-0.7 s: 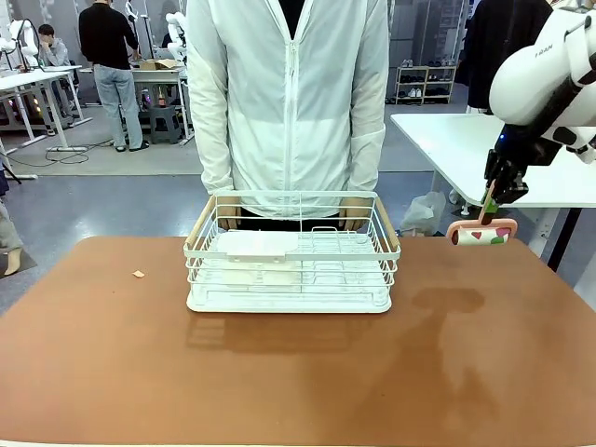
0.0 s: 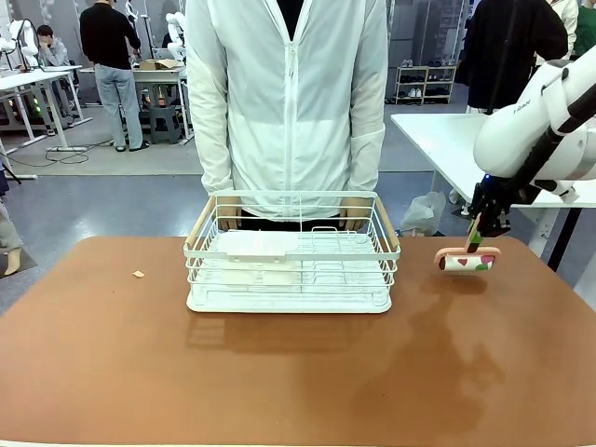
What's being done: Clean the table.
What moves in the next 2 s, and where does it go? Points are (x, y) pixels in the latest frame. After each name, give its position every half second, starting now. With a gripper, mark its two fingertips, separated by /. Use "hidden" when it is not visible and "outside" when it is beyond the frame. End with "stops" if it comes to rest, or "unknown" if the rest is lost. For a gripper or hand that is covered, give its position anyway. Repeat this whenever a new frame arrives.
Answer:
pink lint roller: (468, 256) (466, 264) (467, 267) (470, 280) (471, 283)
robot's right gripper: (475, 241)/(473, 235) (474, 250)/(471, 243) (491, 268)/(479, 243) (517, 280)/(494, 255) (525, 271)/(499, 248)

